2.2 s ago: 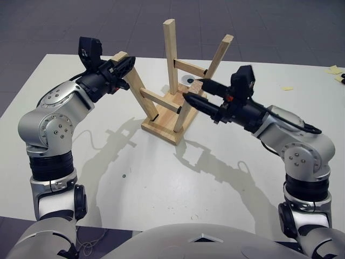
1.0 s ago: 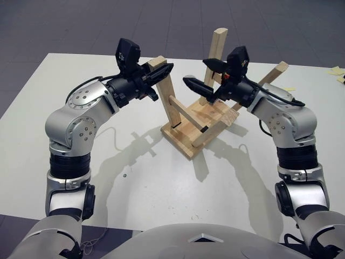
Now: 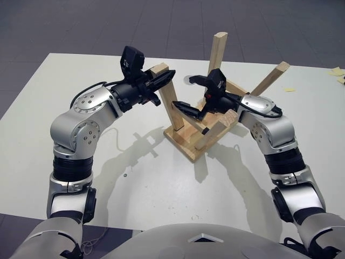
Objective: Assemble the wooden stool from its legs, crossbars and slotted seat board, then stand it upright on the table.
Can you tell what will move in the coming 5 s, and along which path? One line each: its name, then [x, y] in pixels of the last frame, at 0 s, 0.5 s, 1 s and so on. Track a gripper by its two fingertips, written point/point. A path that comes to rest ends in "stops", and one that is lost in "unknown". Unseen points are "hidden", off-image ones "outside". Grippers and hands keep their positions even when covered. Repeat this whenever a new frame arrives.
wooden stool: [207, 108] [210, 110] [204, 108] [204, 108] [205, 107] [206, 106] [208, 106] [212, 104] stops
left gripper: [176, 71]/[164, 65] [182, 77]/[170, 72] [173, 83]/[159, 77] [168, 37]/[140, 32] [181, 31]/[152, 28] [194, 25]/[164, 24] [193, 12]/[165, 18] [208, 27]/[180, 30] [148, 7]/[133, 12] [152, 84]/[131, 82] [159, 104]/[136, 102]
right gripper: [172, 102]/[189, 79] [227, 0]/[242, 0] [233, 0]/[249, 0] [223, 2]/[241, 2] [216, 9]/[236, 11] [209, 17]/[231, 21] [221, 4]/[236, 8] [233, 1]/[247, 1] [279, 0]/[291, 0] [259, 100]/[286, 101] [236, 128]/[263, 126]

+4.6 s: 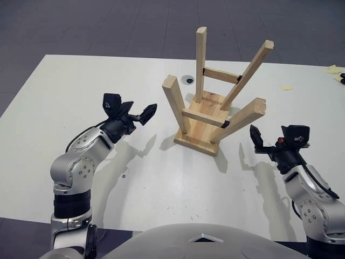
wooden stool: [210, 104] [211, 102] [212, 99] [213, 97] [213, 98] [213, 99] [203, 100] [197, 106] stops
left gripper: [156, 104]/[133, 101] [160, 104]/[137, 102] [163, 103]/[140, 100] [166, 96]/[139, 92] [169, 93]/[141, 88] [180, 102]/[155, 93] [153, 88]/[124, 84] [121, 81]/[90, 80] [133, 101]/[109, 92] [155, 127]/[142, 108] [164, 140]/[157, 119]
right gripper: [251, 125]/[282, 126] [232, 129]/[258, 126] [226, 139]/[247, 131] [235, 134]/[257, 128] [238, 108]/[266, 108] [239, 107]/[267, 105] [220, 110]/[245, 108] [202, 153]/[215, 140] [207, 154]/[215, 139] [217, 141]/[223, 128] [216, 137]/[223, 125]

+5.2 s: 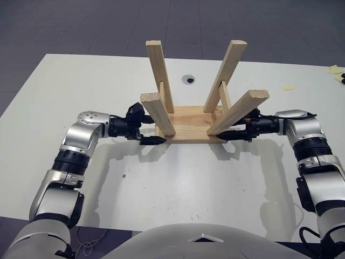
wooden stool: [196, 105] [194, 104] [193, 102] [187, 96] [176, 89] [175, 89] [175, 90] [183, 97] [191, 101] [186, 101] [193, 103]
left gripper: [167, 140]/[160, 120] [166, 134]/[162, 123] [165, 130]/[162, 124] [164, 117]/[159, 114] [163, 108]/[154, 101] [169, 122]/[151, 107] [173, 127]/[157, 112] [174, 133]/[166, 123] [171, 136]/[165, 126] [164, 135]/[158, 123] [163, 132]/[154, 114]
right gripper: [216, 136]/[223, 124] [216, 136]/[220, 128] [216, 138]/[219, 134] [217, 141]/[220, 138] [218, 139]/[221, 136] [220, 137]/[222, 133] [217, 136]/[220, 132] [219, 137]/[223, 132] [230, 142]/[235, 135] [240, 148]/[246, 138] [235, 145]/[242, 133]

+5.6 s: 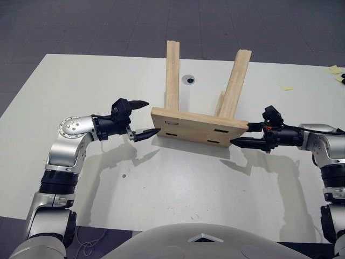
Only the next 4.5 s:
wooden stool: [201, 106] [200, 107] [199, 107] [199, 107] [199, 105] [199, 96] [197, 73] [189, 59] [183, 57] [182, 56]
left gripper: [161, 129]/[149, 104] [162, 139]/[152, 113] [163, 147]/[155, 120] [161, 140]/[156, 119] [163, 131]/[159, 120] [157, 110]/[153, 102] [154, 75]/[150, 76] [144, 47]/[141, 55] [140, 53]/[127, 59] [145, 69]/[116, 72]
right gripper: [230, 141]/[238, 126] [224, 144]/[239, 125] [219, 147]/[239, 125] [221, 146]/[237, 131] [223, 140]/[233, 133] [232, 128]/[240, 121] [240, 85]/[243, 88] [239, 63]/[240, 73] [247, 74]/[261, 83] [260, 86]/[293, 91]

